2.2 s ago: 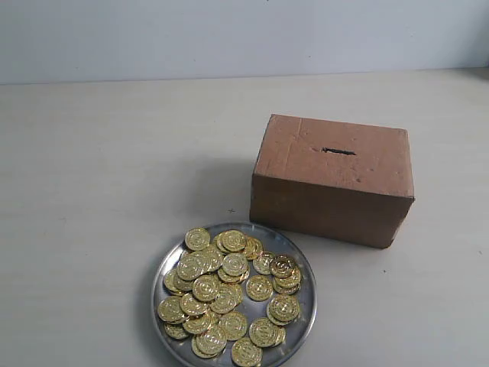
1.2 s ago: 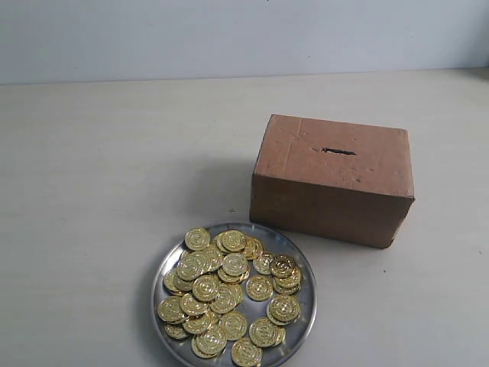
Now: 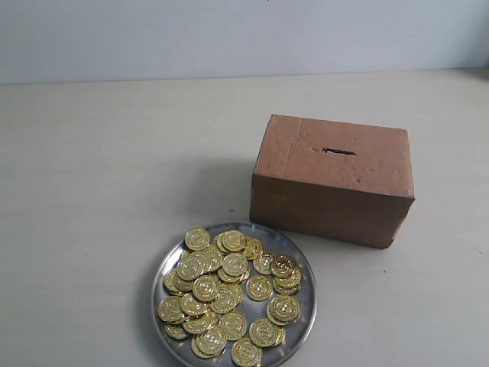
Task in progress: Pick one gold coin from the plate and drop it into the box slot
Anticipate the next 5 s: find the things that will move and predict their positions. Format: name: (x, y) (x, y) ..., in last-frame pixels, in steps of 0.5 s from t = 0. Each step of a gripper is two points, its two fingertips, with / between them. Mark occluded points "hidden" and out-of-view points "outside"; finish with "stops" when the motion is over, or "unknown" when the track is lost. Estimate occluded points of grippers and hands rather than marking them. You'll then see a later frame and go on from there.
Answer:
robot's right gripper: outside (432, 63)/(432, 63) (348, 55)/(348, 55) (294, 149)/(294, 148) (243, 191)/(243, 191) (222, 213)/(222, 213) (217, 107)/(217, 107) (263, 190)/(264, 190) (230, 306)/(230, 305) (228, 357)/(238, 330) (258, 326)/(277, 293)

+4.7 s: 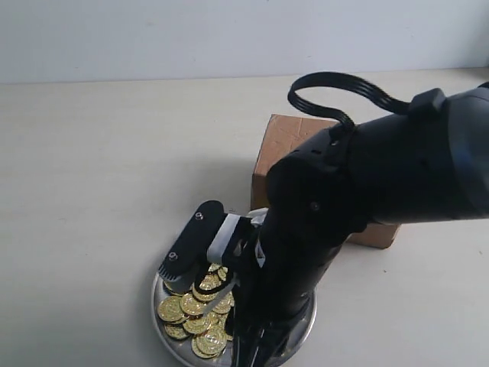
robot's right gripper: (236, 358)/(252, 318) (262, 321)/(289, 296) (249, 321)/(286, 294) (250, 326)/(287, 300) (251, 325)/(288, 300) (250, 321)/(290, 300) (249, 321)/(290, 301) (248, 322)/(289, 302) (249, 323)/(289, 303) (251, 319)/(285, 303) (251, 310)/(279, 298)

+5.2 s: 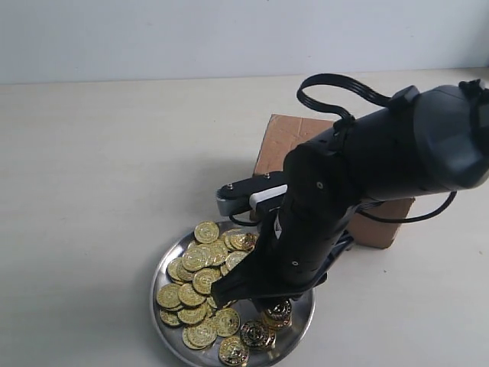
gold coin: (277, 308) (267, 305) (253, 291) (230, 260) (220, 242) (189, 185) (153, 119) (116, 52) (106, 6) (107, 2) (107, 0)
robot's left gripper: outside outside outside outside outside outside (24, 182)/(54, 188) (37, 93)/(63, 102) (94, 78)/(113, 71) (80, 33)/(103, 39) (84, 31)/(105, 39)
robot's right gripper: (250, 308)/(278, 296) (241, 307)/(269, 292) (222, 293)/(252, 276) (197, 260)/(229, 245) (190, 245)/(221, 230) (168, 205)/(201, 194) (98, 83)/(139, 92) (85, 19)/(125, 43) outside/(123, 5) outside outside

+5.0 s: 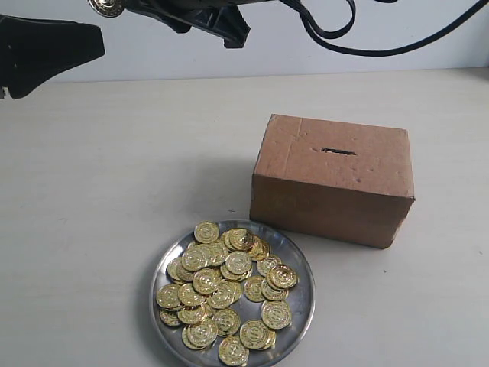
gold coin: (107, 0) hidden (108, 0) hidden (108, 1) (108, 1) (113, 8) (151, 28) (247, 30) (326, 74) (340, 135)
robot's left gripper: (84, 31)/(105, 39) (99, 7)/(125, 11) outside (99, 1)/(124, 1) (108, 4)/(122, 4) (114, 4)/(115, 4) (113, 5)/(114, 5) (150, 37)/(151, 37) (255, 29)/(255, 30) (324, 89)/(324, 91) (335, 145)/(335, 147)

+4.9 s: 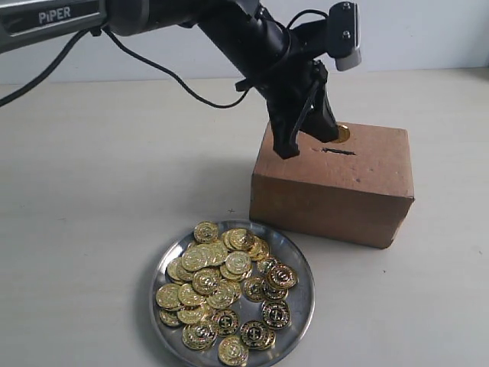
gold coin: (339, 133) (341, 143) (342, 149) hidden hidden hidden hidden hidden hidden hidden hidden
robot's left gripper: (334, 140)/(334, 142) (339, 149)/(339, 150) (338, 154)/(338, 155) (340, 141)/(338, 160) (350, 100)/(350, 100) (298, 119)/(298, 120) (212, 186)/(212, 187) outside outside stops
robot's right gripper: outside outside outside outside outside (478, 59)/(478, 58) (466, 108)/(467, 108) outside outside outside outside

